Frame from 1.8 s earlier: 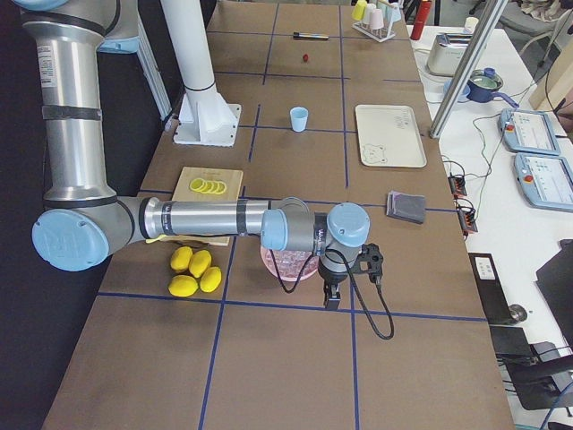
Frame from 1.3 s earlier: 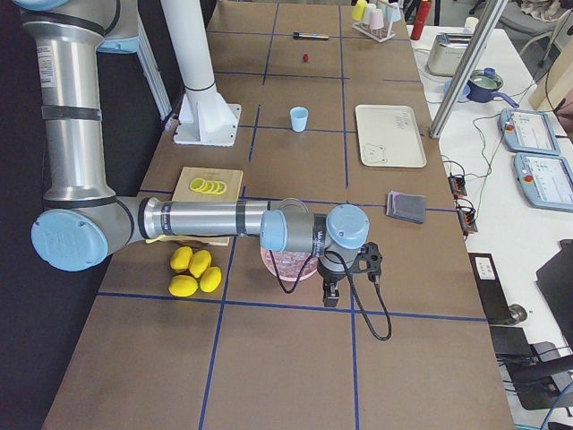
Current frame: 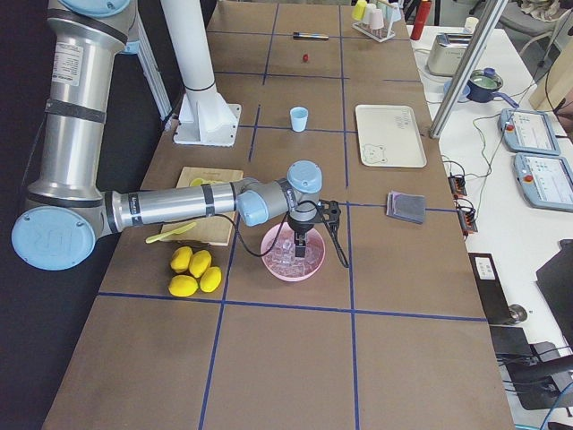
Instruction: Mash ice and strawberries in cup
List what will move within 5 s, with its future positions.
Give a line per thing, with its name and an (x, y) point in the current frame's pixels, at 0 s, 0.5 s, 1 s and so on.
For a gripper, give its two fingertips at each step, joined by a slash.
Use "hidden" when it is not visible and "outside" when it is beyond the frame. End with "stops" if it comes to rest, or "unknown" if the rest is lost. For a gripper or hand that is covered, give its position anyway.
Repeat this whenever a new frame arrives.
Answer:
clear ice cube: (301, 262) (301, 262) (301, 262) (302, 261) (306, 256) (316, 242) hidden hidden hidden hidden hidden
robot's right gripper: (300, 229)/(300, 254) (304, 234)/(303, 258) (301, 240)/(300, 263) (299, 242)/(299, 260) (300, 248)/(300, 255) (313, 236)/(314, 242) (326, 172)/(325, 178) (318, 118)/(316, 122) (311, 105)/(309, 109) (305, 107)/(303, 111) (303, 109)/(300, 115)

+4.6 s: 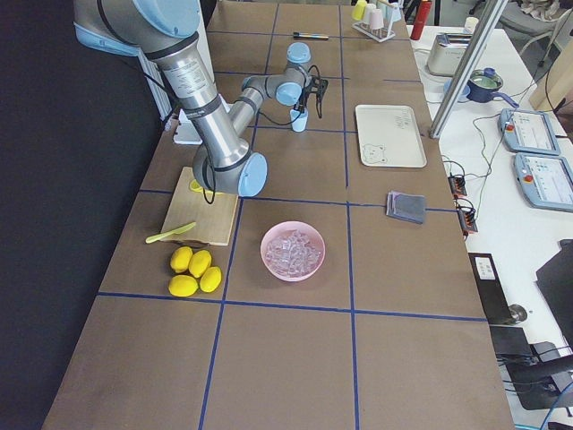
robot's right gripper: (304, 108)/(302, 112) (303, 106)/(299, 116) (301, 101)/(294, 119) (313, 107)/(305, 126) (315, 153)/(307, 174) (304, 202)/(291, 222) (297, 226)/(283, 245) (294, 233)/(281, 250) (293, 236)/(280, 251) (291, 236)/(280, 250) (289, 239)/(282, 248)

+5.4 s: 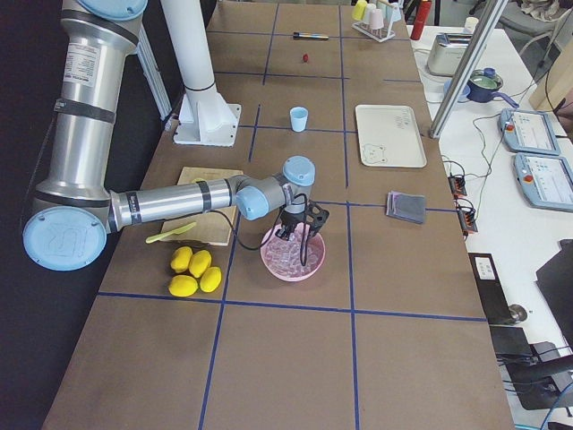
clear ice cube: (281, 237) (300, 197) (299, 153) (296, 109) hidden hidden hidden hidden hidden hidden hidden
robot's right gripper: (292, 226)/(288, 231) (312, 161)/(308, 166) (306, 117)/(303, 121) (302, 104)/(299, 108) (300, 103)/(296, 109) (305, 101)/(292, 116) (312, 130)/(299, 146) (305, 180)/(297, 201) (299, 221)/(293, 244) (296, 243)/(294, 266) (292, 243)/(290, 266)

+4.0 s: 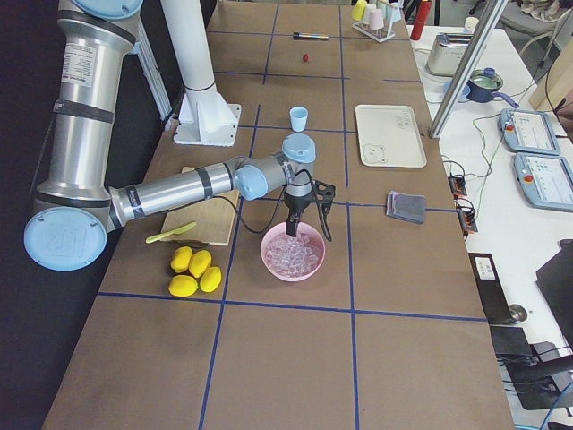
clear ice cube: (285, 267) (285, 267) (285, 267) (285, 267) (288, 255) (295, 233) (309, 191) hidden hidden hidden hidden
robot's right gripper: (298, 224)/(293, 247) (296, 243)/(294, 267) (292, 243)/(290, 266) (287, 246)/(285, 266) (288, 251)/(287, 259) (298, 225)/(298, 232) (320, 164)/(317, 171) (311, 119)/(308, 124) (302, 107)/(299, 112) (301, 106)/(298, 111) (303, 102)/(298, 112)

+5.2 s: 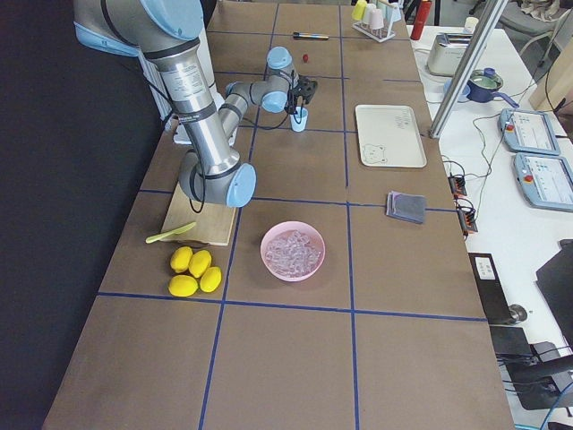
red strawberry: (305, 58) hidden hidden (305, 58) (305, 58) (305, 58) (305, 58) (305, 58) (306, 59) (306, 59) (306, 77)
robot's left gripper: outside outside/(309, 7) (316, 14)/(310, 22) (311, 38)/(305, 46) (312, 46)/(308, 55) (313, 52)/(309, 62) (313, 53)/(309, 62) (312, 53)/(308, 62) (308, 58)/(306, 62) (309, 60)/(307, 62) (312, 79)/(312, 81)
robot's right gripper: (304, 99)/(297, 112) (314, 100)/(302, 119) (323, 148)/(311, 170) (322, 201)/(314, 228) (324, 223)/(319, 251) (327, 221)/(322, 249) (330, 217)/(325, 246) (334, 214)/(328, 242) stops

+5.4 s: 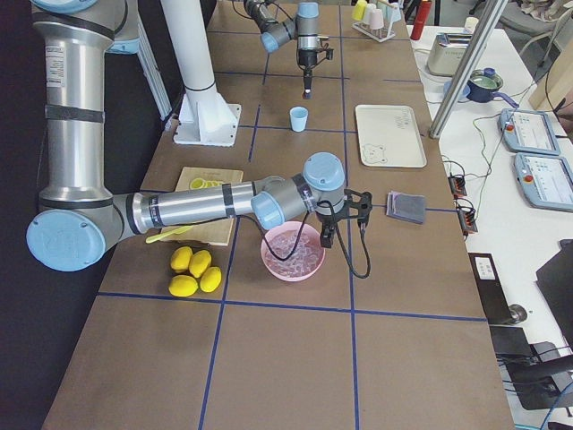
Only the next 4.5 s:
robot's left gripper: (308, 96)/(308, 98) (305, 110)/(305, 111) (304, 110)/(304, 111) (306, 103)/(306, 106) (324, 78)/(325, 80) (341, 37)/(341, 41) (338, 23)/(338, 30) (333, 25)/(331, 34) (329, 27)/(328, 35) (328, 27)/(327, 36)
robot's right gripper: (335, 214)/(330, 242) (335, 214)/(330, 242) (336, 214)/(330, 242) (336, 215)/(331, 243) (338, 217)/(333, 245) (341, 220)/(336, 248) (346, 223)/(341, 251) stops

